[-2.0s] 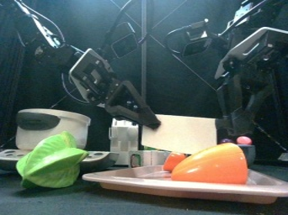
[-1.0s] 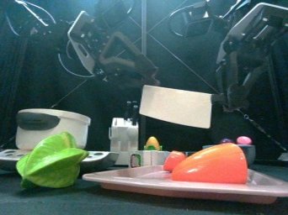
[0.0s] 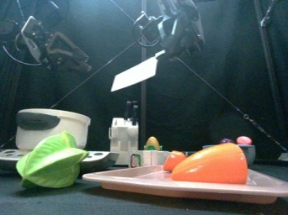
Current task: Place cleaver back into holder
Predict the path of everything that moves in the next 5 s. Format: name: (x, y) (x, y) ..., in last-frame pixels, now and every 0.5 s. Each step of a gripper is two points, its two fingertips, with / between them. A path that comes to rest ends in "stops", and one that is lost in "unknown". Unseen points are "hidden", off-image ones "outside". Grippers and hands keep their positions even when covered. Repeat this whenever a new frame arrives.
toy cleaver with black handle: (140, 72) (128, 68) (124, 76) (120, 84) (121, 92) (124, 99) (124, 99) (124, 99) (123, 101) (122, 102) (123, 104)
left gripper: (87, 58)/(90, 69) (71, 61)/(74, 70) (70, 63)/(73, 72) (68, 66)/(72, 75) (68, 67)/(71, 76) (68, 68)/(71, 77) stops
right gripper: (170, 58)/(167, 57) (141, 55)/(137, 53) (134, 63)/(130, 62) (127, 72)/(123, 71) (128, 78)/(124, 77) (130, 85)/(126, 84) (130, 85)/(126, 84) (130, 85)/(126, 84) (130, 88)/(126, 87) (130, 88)/(125, 87) (130, 90)/(126, 89)

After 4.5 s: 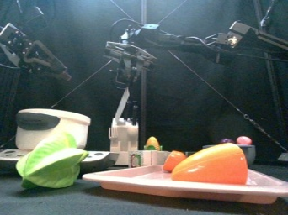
toy cleaver with black handle: (122, 102) (123, 104) (124, 106) (127, 110) (126, 113) (125, 113) (124, 112) (123, 115) (121, 129) (121, 132) (121, 132)
left gripper: (67, 70)/(70, 79) (67, 70)/(70, 79) (66, 71)/(70, 80) (66, 71)/(69, 80) (66, 72)/(69, 81) (66, 72)/(69, 81) (65, 73)/(68, 82) (65, 73)/(68, 82) stops
right gripper: (130, 88)/(125, 87) (130, 90)/(126, 89) (131, 92)/(127, 91) (133, 96)/(129, 95) (132, 99)/(128, 98) (131, 97)/(126, 96) (129, 93)/(124, 92) (129, 96)/(123, 95) (132, 97)/(120, 93) (142, 88)/(128, 84) (141, 68)/(127, 62)

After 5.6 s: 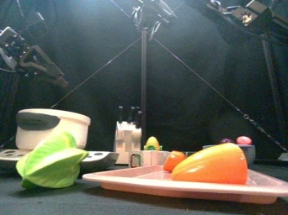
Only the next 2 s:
right gripper: (150, 39)/(137, 30) (183, 27)/(171, 19) (212, 20)/(199, 14) (217, 35)/(203, 31) (216, 44)/(204, 40)

